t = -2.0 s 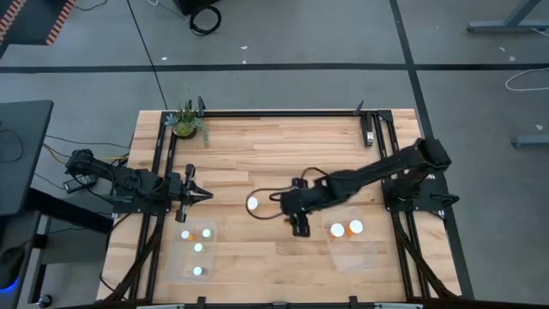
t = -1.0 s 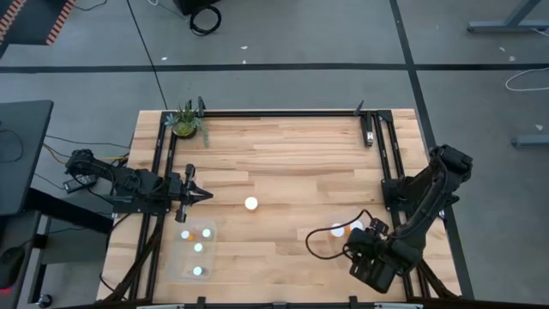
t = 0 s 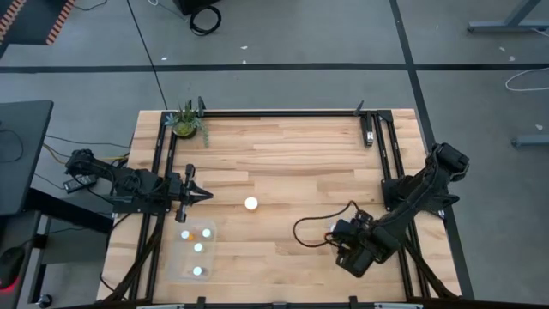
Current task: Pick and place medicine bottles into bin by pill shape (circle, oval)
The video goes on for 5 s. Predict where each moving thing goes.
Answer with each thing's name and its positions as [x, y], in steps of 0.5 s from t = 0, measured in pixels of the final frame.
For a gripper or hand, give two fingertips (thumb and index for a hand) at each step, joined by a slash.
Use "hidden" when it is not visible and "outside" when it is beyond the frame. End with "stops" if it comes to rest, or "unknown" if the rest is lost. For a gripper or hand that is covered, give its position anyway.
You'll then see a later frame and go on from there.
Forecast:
robot's right gripper: [339, 248]/[346, 233] [305, 242]/[308, 226] [279, 240]/[278, 223] [253, 220]/[251, 204] [247, 212]/[245, 196] [247, 213]/[244, 197] [253, 212]/[251, 200] [255, 214]/[254, 202] [274, 236]/[271, 223] [310, 252]/[308, 238] [334, 257]/[336, 242]

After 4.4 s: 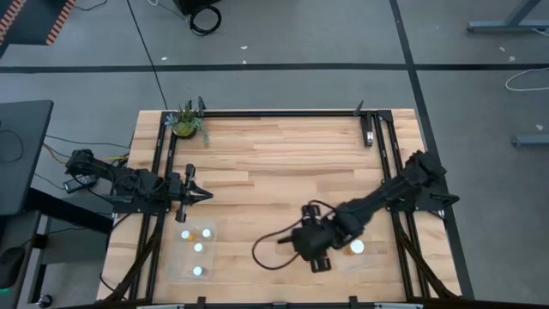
robot's right gripper: [304, 251]/[302, 237] [330, 256]/[331, 242] [343, 255]/[347, 242] [344, 253]/[348, 240] [341, 253]/[344, 242] [340, 259]/[343, 248] stops

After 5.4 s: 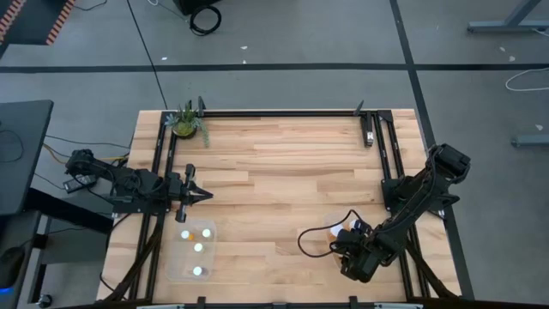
robot's right gripper: [340, 259]/[345, 244] [341, 259]/[347, 243] [343, 254]/[349, 238] [328, 228]/[329, 216] [330, 198]/[329, 188] [333, 193]/[333, 184] [335, 194]/[334, 185] [331, 189]/[330, 179] [326, 184]/[325, 175] [331, 184]/[331, 177] [335, 183]/[335, 178]

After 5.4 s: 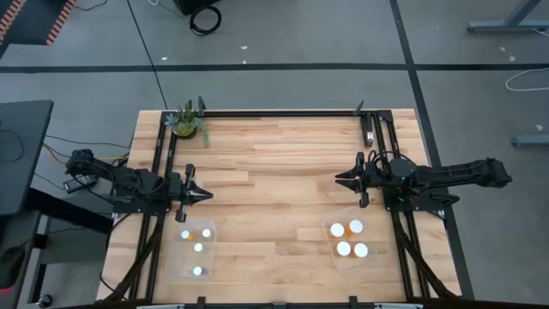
human hand: outside outside outside outside outside outside outside [0, 288]/[3, 275] [0, 271]/[8, 260] [0, 261]/[9, 251] [0, 262]/[7, 253]

